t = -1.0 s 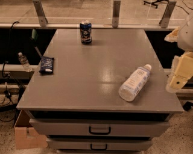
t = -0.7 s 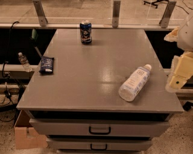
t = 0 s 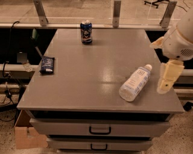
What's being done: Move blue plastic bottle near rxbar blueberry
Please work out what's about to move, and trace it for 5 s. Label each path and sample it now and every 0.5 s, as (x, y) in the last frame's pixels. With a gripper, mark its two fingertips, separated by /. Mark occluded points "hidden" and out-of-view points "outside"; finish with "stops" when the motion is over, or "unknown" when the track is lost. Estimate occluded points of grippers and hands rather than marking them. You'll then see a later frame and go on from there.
clear plastic bottle with blue and white label: (135, 83) (135, 83) (135, 83) (136, 84) (138, 88) (137, 81) (141, 70) (132, 68) (124, 65) (106, 62) (91, 61)
robot gripper: (150, 46)/(161, 92) (139, 54)/(159, 95) (132, 63)/(156, 99) (129, 72)/(152, 100) (132, 80)/(147, 98) (131, 73)/(143, 89) (136, 63)/(147, 80) (128, 60)/(139, 77) (120, 57)/(131, 74) (102, 53)/(114, 69) (89, 52)/(99, 68)

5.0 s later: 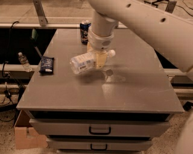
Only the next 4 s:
clear plastic bottle with blue and white label: (91, 61) (86, 60) (80, 59) (76, 58) (73, 58) (72, 57) (72, 56) stops
robot gripper: (89, 52)/(99, 68) (84, 52)/(92, 67) (80, 51)/(86, 66) (76, 51)/(81, 66) (74, 50)/(78, 67) (74, 44)/(83, 72) (78, 42)/(87, 73) (87, 44)/(97, 76) (103, 40)/(112, 75)

